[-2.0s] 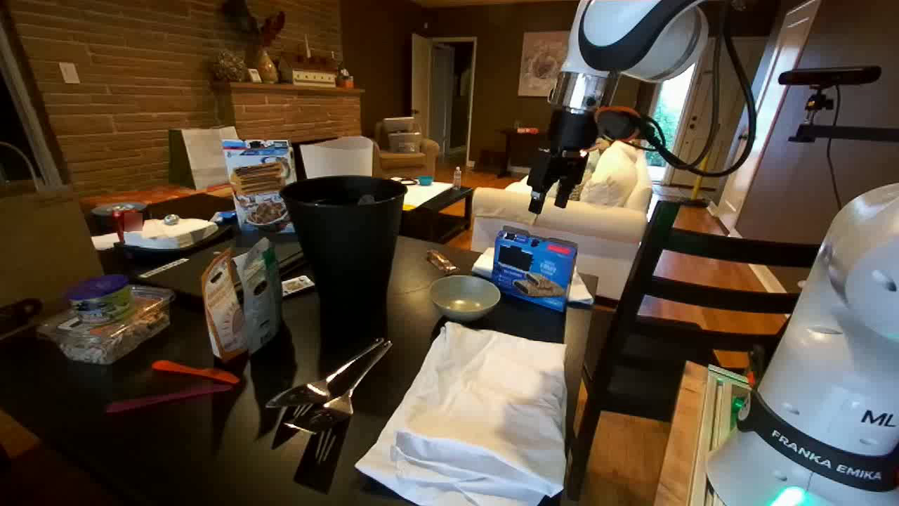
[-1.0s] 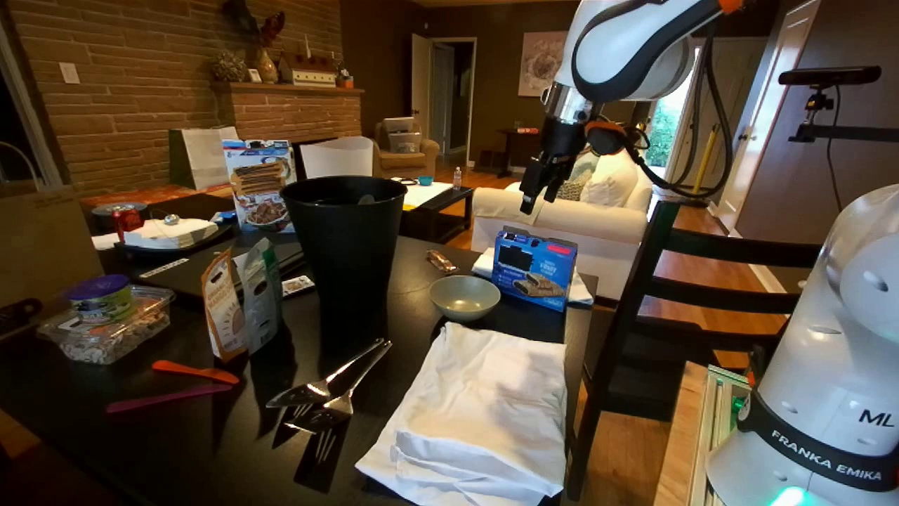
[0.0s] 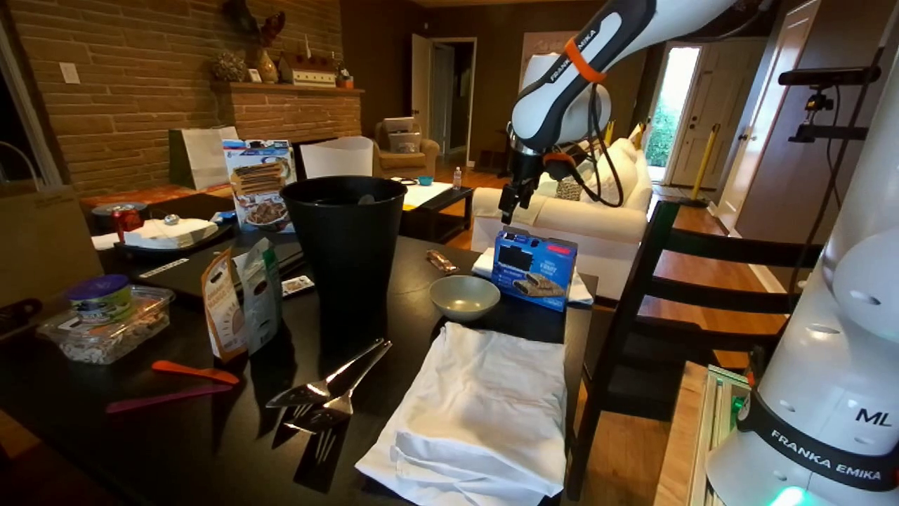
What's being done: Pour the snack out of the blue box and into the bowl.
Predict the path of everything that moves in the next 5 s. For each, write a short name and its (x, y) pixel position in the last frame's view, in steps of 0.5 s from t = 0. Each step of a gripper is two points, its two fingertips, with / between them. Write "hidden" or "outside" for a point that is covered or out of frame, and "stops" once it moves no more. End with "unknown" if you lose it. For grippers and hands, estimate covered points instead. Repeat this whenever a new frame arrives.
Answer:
gripper: (524, 207)/(507, 222) (513, 211)/(496, 225) (511, 217)/(492, 231) (499, 230)/(479, 243) (504, 245)/(485, 258) (512, 253)/(495, 264) (520, 250)/(498, 262) (524, 250)/(501, 263) (524, 262)/(512, 268) (522, 261)/(510, 266) (509, 241)/(497, 243)

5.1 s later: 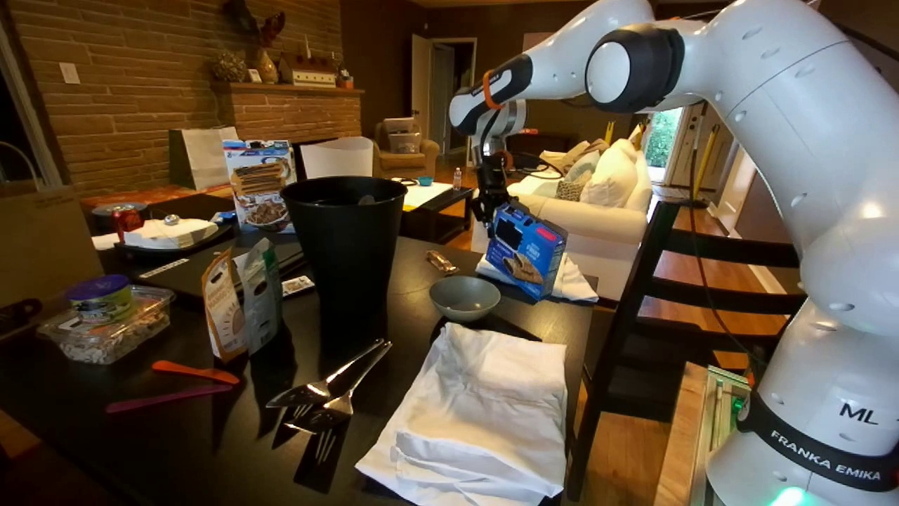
blue snack box: (525, 250) (500, 223) (483, 214) (471, 214) (469, 215) (456, 208) (446, 203) (450, 207) (454, 207) (456, 204) (449, 202)
gripper: (507, 235)/(495, 237) (483, 198)/(471, 195) (465, 185)/(455, 181) (462, 182)/(455, 178) (464, 184)/(457, 180) (445, 166)/(442, 162) (445, 163)/(446, 159) (452, 168)/(457, 165) (454, 168)/(459, 164) (464, 164)/(473, 160) (461, 168)/(470, 167)

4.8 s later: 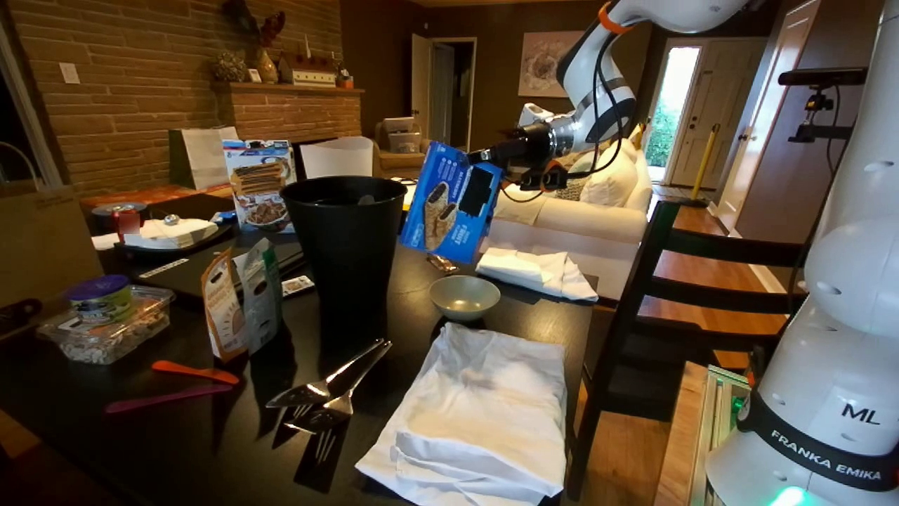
blue snack box: (451, 202) (446, 202) (445, 204) (446, 205) (447, 206) (448, 207) (450, 195) (453, 195) (465, 216) (468, 227) (464, 233)
wrapped snack bar: hidden (462, 229) (465, 235) (468, 255) (471, 277) (475, 299) stops
gripper: (462, 166)/(470, 163) (460, 168)/(468, 167) (460, 169)/(468, 168) (461, 174)/(469, 173) (462, 172)/(470, 170) (463, 172)/(470, 170) (457, 153)/(466, 151) (453, 149)/(467, 147) (456, 172)/(474, 171) (464, 193)/(485, 193) (451, 204)/(471, 207)

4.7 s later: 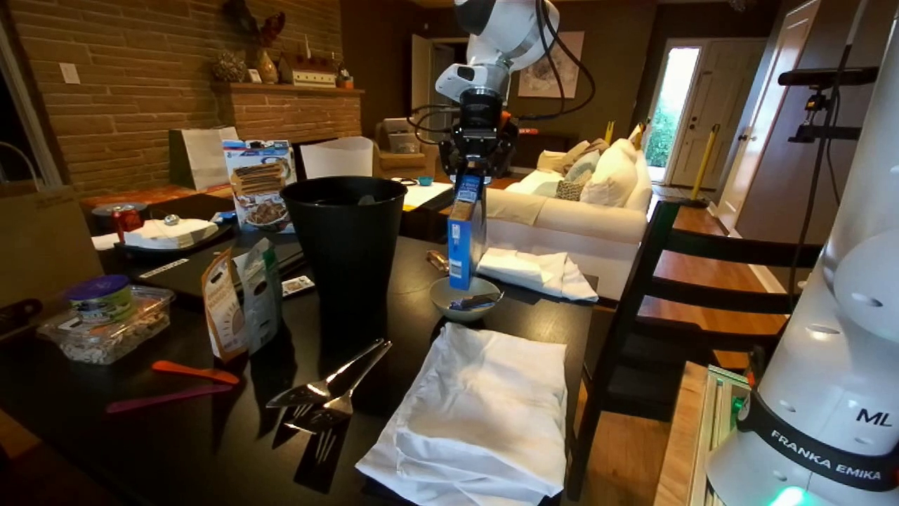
blue snack box: (468, 229) (462, 236) (456, 242) (449, 247) (439, 246) (433, 250) (428, 256) (428, 267) (426, 276) (424, 281) (422, 282)
gripper: (462, 198)/(482, 199) (446, 205)/(466, 209) (448, 212)/(468, 215) (447, 232)/(467, 232) (443, 238)/(462, 237) (435, 246)/(455, 245) (435, 252)/(454, 249) (437, 268)/(455, 264) (436, 278)/(454, 273) (430, 284)/(448, 281) (424, 288)/(442, 285)

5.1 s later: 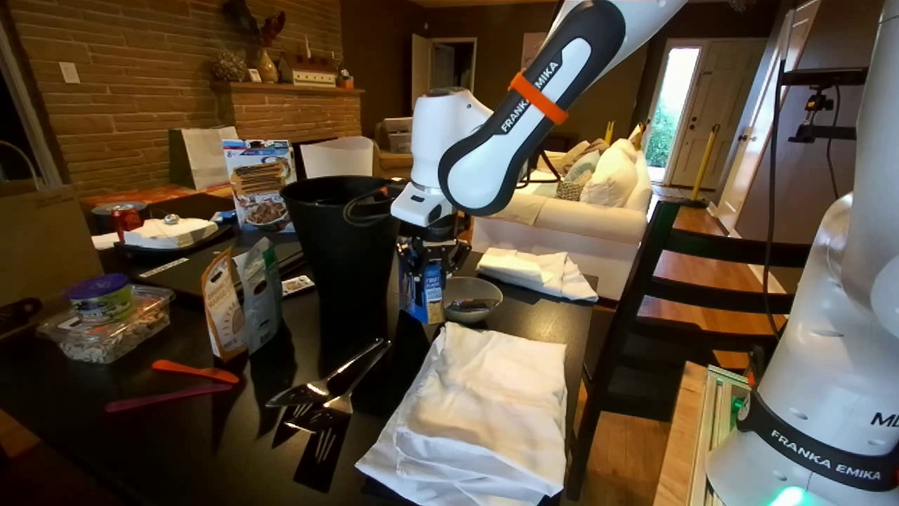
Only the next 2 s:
blue snack box: (421, 282) (421, 290) (420, 298) stops
gripper: (423, 288)/(441, 286) (420, 292)/(438, 290) (414, 299)/(450, 295) (409, 296)/(451, 293) (400, 286)/(444, 284)

